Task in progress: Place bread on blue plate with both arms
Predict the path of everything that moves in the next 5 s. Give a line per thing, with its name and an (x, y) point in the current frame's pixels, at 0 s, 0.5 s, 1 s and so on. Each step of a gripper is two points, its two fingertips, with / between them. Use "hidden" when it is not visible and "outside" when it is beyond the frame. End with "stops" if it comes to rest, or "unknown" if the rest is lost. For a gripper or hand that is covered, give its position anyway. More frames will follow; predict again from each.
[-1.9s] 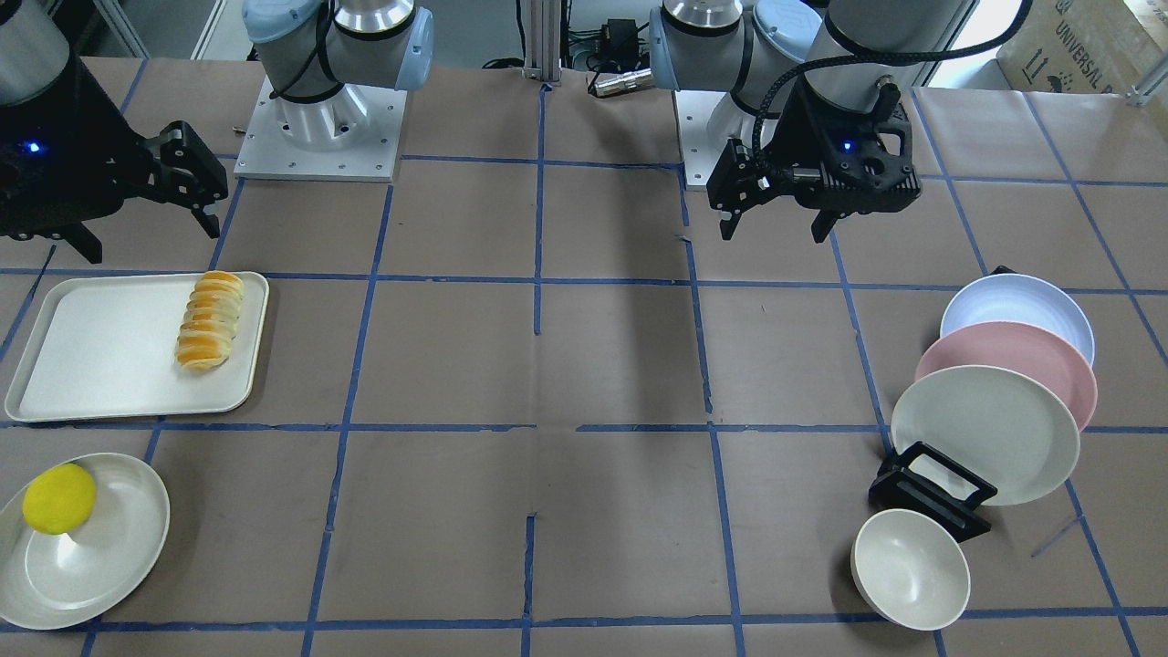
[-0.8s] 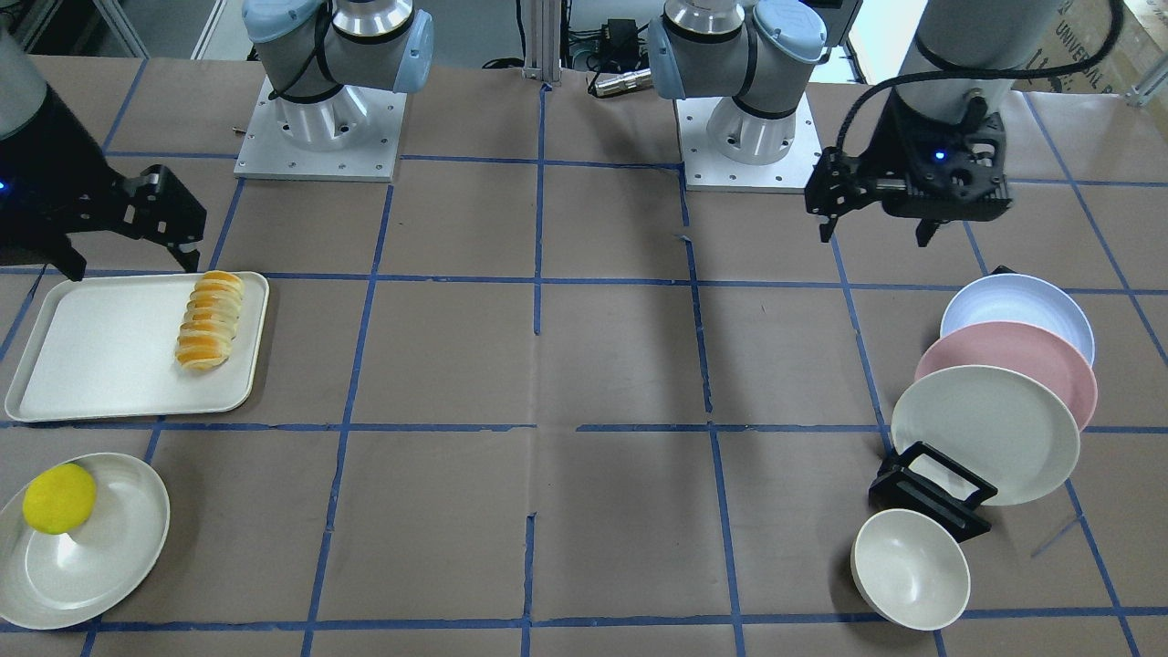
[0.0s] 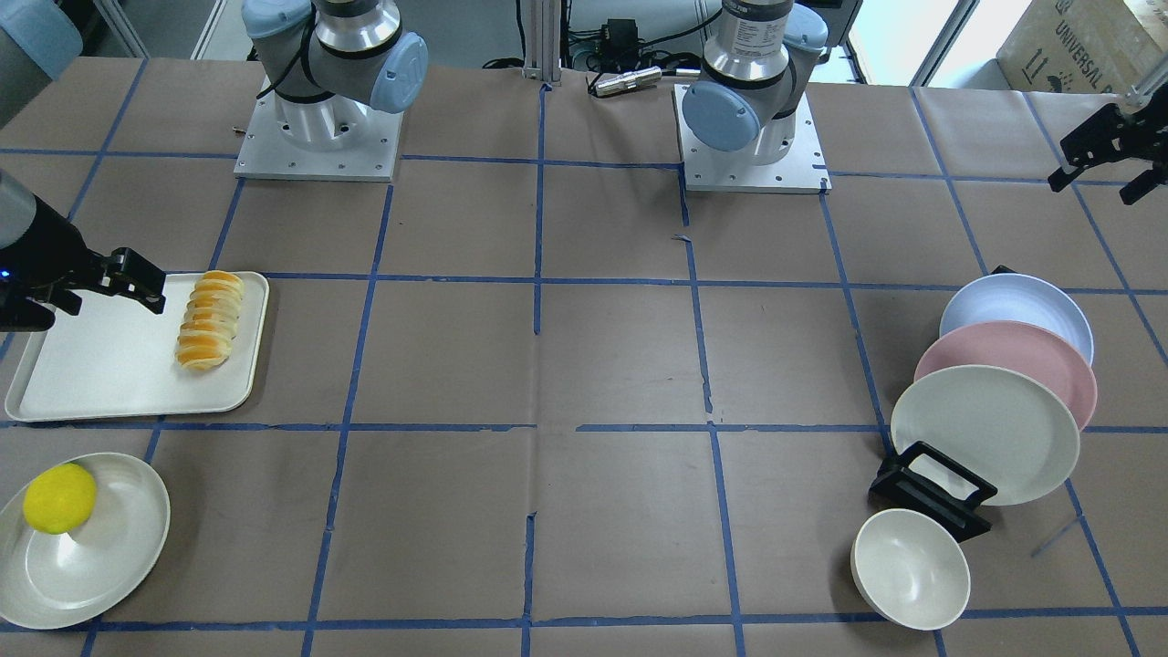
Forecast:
blue plate: (1017, 330) (1017, 330) (1017, 330) (1017, 330) (1018, 330) (1026, 328) (1035, 326) (1047, 303) (1046, 254) (979, 250) (891, 260)
robot's left gripper: (1119, 201)/(1053, 189) (1115, 227)/(1062, 212) (1122, 281)/(1074, 265) (1127, 332)/(1081, 314) (1103, 356)/(1058, 337) (1085, 363)/(1057, 351) (1089, 361)/(1087, 360) (1116, 340)/(1114, 339) (1138, 262)/(1136, 261) (1096, 236)/(1094, 235) (961, 287)/(958, 286)
robot's right gripper: (158, 307)/(80, 308) (166, 320)/(100, 313) (161, 330)/(96, 320) (135, 344)/(65, 333) (174, 342)/(114, 324) (193, 336)/(134, 325) (232, 323)/(173, 320) (227, 340)/(172, 337) (226, 347)/(172, 344) (230, 350)/(176, 347) (224, 351)/(185, 349)

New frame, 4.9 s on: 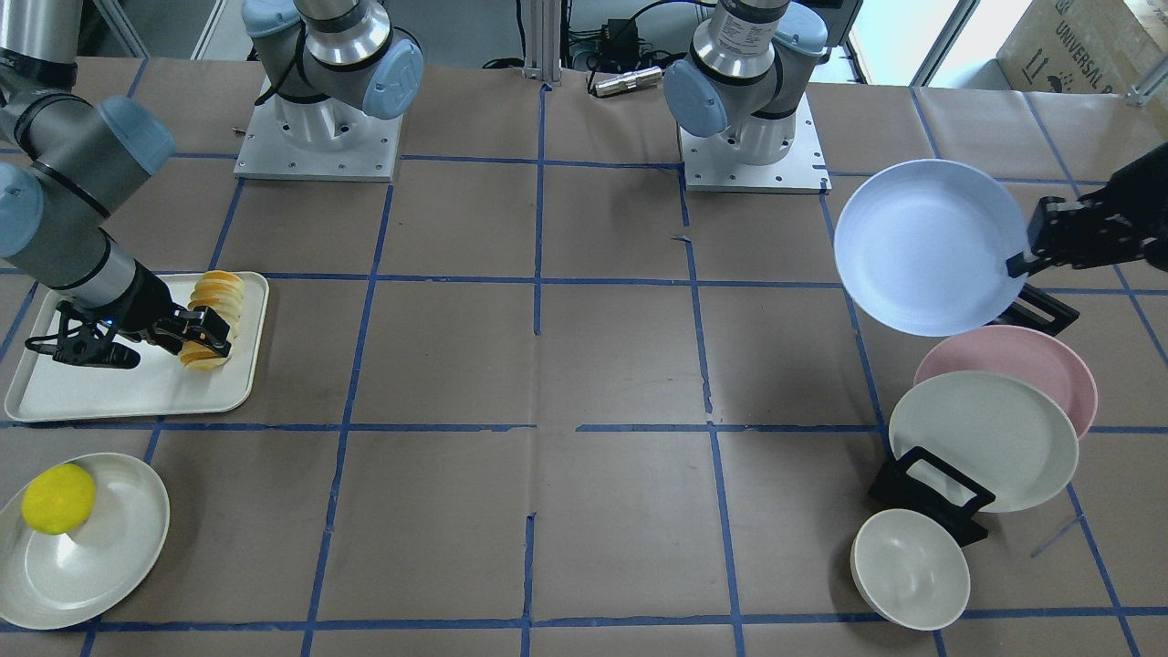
golden ridged bread: (210, 319) (195, 317) (179, 315) (172, 303) (173, 282) (175, 261) (301, 276) (369, 296) hidden (526, 365) (534, 380)
blue plate: (933, 246) (792, 291) (652, 336) (572, 365) (552, 380) (533, 394) (540, 387) stops
robot's left gripper: (1012, 272)/(1010, 271) (819, 326)/(816, 325) (689, 350)/(686, 350) (634, 361)/(631, 362) (601, 368)/(599, 368) (607, 369)/(584, 373) (665, 375)/(596, 377) (733, 383)/(663, 374) (833, 337)/(755, 333) (871, 260)/(783, 261) (846, 245)/(754, 251)
robot's right gripper: (228, 351)/(180, 349) (210, 350)/(197, 350) (190, 348)/(184, 347) (135, 338)/(129, 338) (94, 320)/(86, 319) (172, 295)/(162, 296) (302, 308)/(293, 308) (403, 329)/(395, 330) (504, 357)/(497, 359) (546, 388)/(539, 390) (555, 400)/(549, 402)

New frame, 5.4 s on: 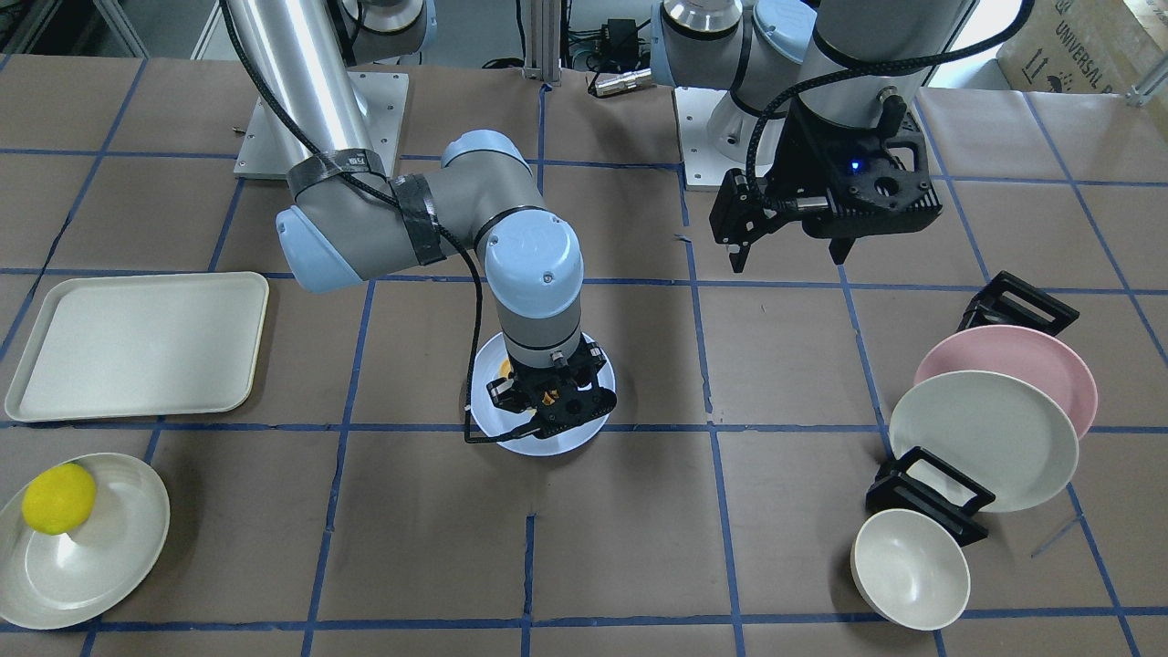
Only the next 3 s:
robot's right gripper: (559, 400)/(542, 406) (577, 386)/(514, 410) (526, 375)/(448, 396) (403, 369)/(302, 380) (307, 296)/(198, 296) (294, 240)/(191, 237) (288, 213)/(187, 207)

